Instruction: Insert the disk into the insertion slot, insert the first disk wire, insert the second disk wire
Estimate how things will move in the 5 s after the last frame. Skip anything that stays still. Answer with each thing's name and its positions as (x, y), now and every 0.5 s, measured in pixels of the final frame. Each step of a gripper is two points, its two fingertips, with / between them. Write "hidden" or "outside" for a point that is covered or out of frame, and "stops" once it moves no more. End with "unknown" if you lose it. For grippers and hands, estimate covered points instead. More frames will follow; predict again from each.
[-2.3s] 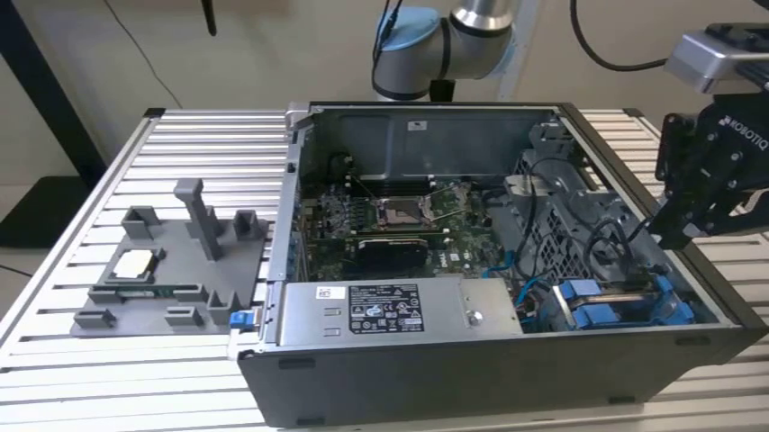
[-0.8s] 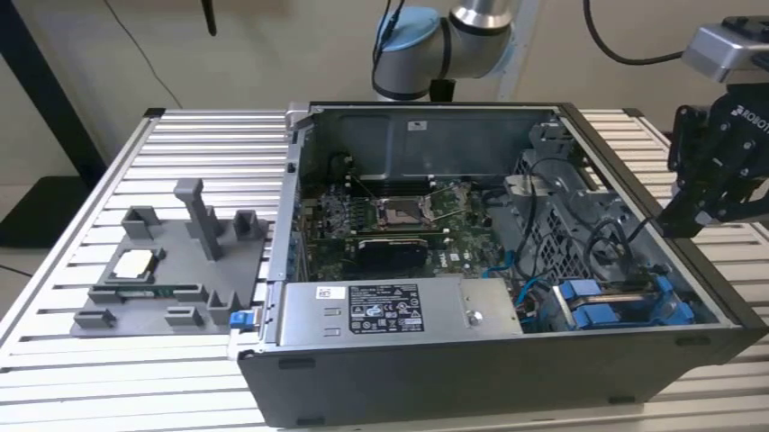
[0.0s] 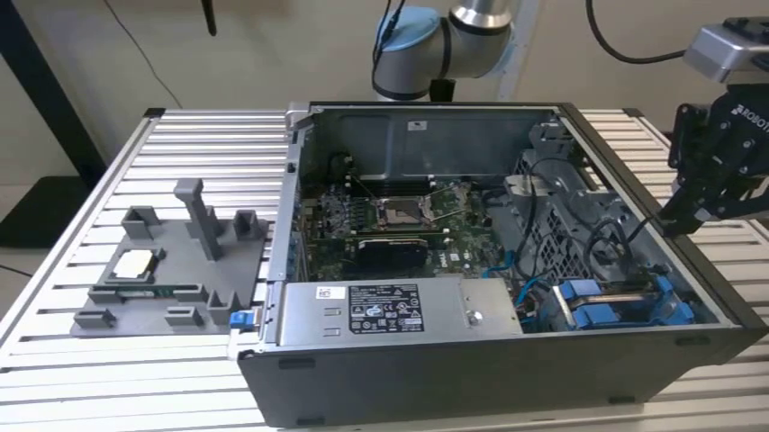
black disk cable: (628, 240) (628, 240) (628, 240) (627, 240) (625, 239) (623, 237) (620, 235) (612, 231) (605, 228) (596, 228) (593, 230)
gripper: (671, 218)/(682, 230) (671, 218)/(682, 231) (669, 218)/(679, 230) (666, 218)/(676, 231) (667, 222)/(673, 229) (667, 222)/(672, 228) (666, 223)/(670, 227) (659, 220)/(663, 225) (645, 219)/(648, 224) (628, 220)/(631, 224) (619, 223)/(622, 227)

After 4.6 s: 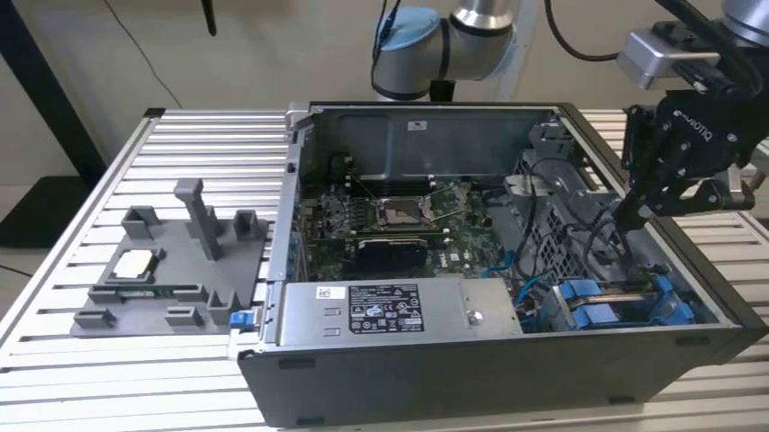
black disk cable: (595, 228) (592, 230) (592, 233) (593, 235) (594, 236) (595, 239) (596, 241) stops
gripper: (625, 220)/(628, 225) (619, 224)/(622, 229) (617, 230)/(621, 235) (618, 230)/(621, 235) (621, 235)/(625, 240) (624, 242)/(627, 247) (625, 249)/(629, 255) (625, 256)/(629, 261) (625, 260)/(628, 265) stops

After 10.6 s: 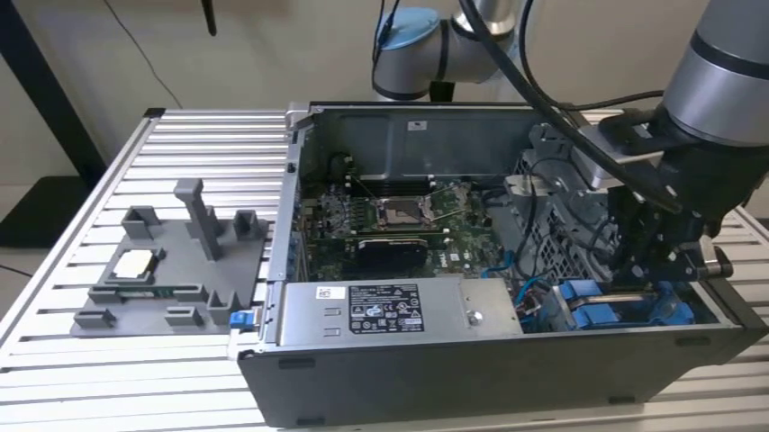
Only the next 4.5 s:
gripper: (621, 267)/(628, 279) (621, 267)/(629, 279) (617, 269)/(624, 280) (613, 267)/(620, 279) (618, 258)/(626, 270) (624, 246)/(632, 259) (623, 239)/(631, 251) (630, 230)/(638, 242) (636, 221)/(644, 233) (636, 221)/(644, 233)

